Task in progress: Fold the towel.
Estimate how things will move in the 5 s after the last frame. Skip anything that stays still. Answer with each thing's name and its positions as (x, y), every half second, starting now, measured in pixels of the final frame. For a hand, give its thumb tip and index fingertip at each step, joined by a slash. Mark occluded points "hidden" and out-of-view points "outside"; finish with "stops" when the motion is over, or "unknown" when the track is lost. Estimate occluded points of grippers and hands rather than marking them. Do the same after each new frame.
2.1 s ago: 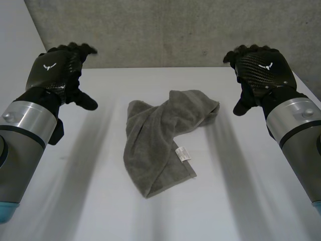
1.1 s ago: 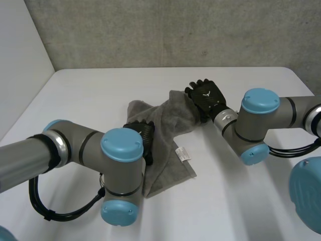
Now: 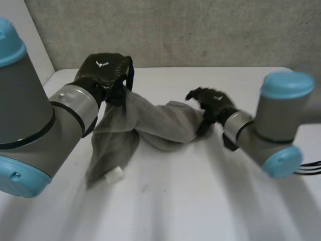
gray towel: (144, 131) (151, 141) (165, 153) (163, 150) (163, 151) (163, 151) (174, 131) (174, 125) (171, 125) (172, 123) (179, 131)
left robot hand: (119, 101)/(129, 88) (120, 114)/(131, 100) (126, 142)/(136, 129) (135, 133)/(150, 96) (99, 180)/(107, 133) (102, 182)/(109, 164) (72, 127)/(82, 113) (76, 124)/(86, 111) (90, 138)/(99, 125) (91, 144)/(99, 131) (86, 142)/(94, 129)
right robot hand: (200, 134)/(187, 98) (190, 142)/(180, 115) (222, 133)/(211, 120) (215, 124)/(204, 109) (217, 132)/(206, 118) (222, 132)/(212, 119) (253, 107)/(239, 92) (252, 114)/(238, 98) (241, 131)/(228, 114) (248, 145)/(238, 126) (268, 159)/(260, 139)

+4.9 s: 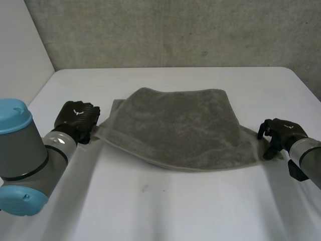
gray towel: (179, 132) (179, 131) (178, 123) (181, 111) (186, 131) (175, 95) (175, 136) (179, 144) (177, 140) stops
left robot hand: (86, 142)/(94, 129) (87, 144)/(95, 130) (83, 137)/(91, 123) (68, 113)/(78, 98) (75, 119)/(84, 106) (80, 105)/(88, 92) (72, 164)/(85, 149) (71, 153)/(82, 137) (91, 134)/(101, 112) (93, 131)/(104, 93) (85, 132)/(95, 85)
right robot hand: (267, 157)/(260, 137) (274, 169)/(259, 146) (285, 139)/(274, 126) (313, 81)/(302, 72) (283, 107)/(268, 97) (269, 102)/(255, 90) (280, 154)/(263, 139) (276, 140)/(261, 125) (249, 111)/(240, 94) (255, 109)/(244, 84) (278, 144)/(265, 124)

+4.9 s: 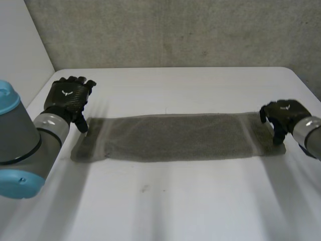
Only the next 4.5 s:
gray towel: (177, 138) (177, 138) (190, 138) (191, 142) (183, 147) (171, 148) (163, 149) (163, 151) (162, 152) (168, 108)
left robot hand: (85, 130)/(95, 83) (88, 139)/(97, 92) (87, 138)/(97, 91) (92, 136)/(102, 88) (124, 141)/(138, 92) (122, 136)/(133, 84) (119, 142)/(127, 90) (136, 160)/(144, 115) (90, 106)/(90, 39) (81, 95)/(80, 25)
right robot hand: (277, 143)/(263, 120) (281, 151)/(269, 140) (231, 131)/(215, 113) (177, 138)/(159, 114) (206, 163)/(190, 141) (186, 163)/(171, 143) (163, 157)/(148, 132) (186, 151)/(170, 118) (244, 96)/(238, 44) (254, 90)/(247, 35)
human hand: outside outside outside outside outside outside outside outside (233, 124)/(229, 120) (190, 96)/(192, 100)

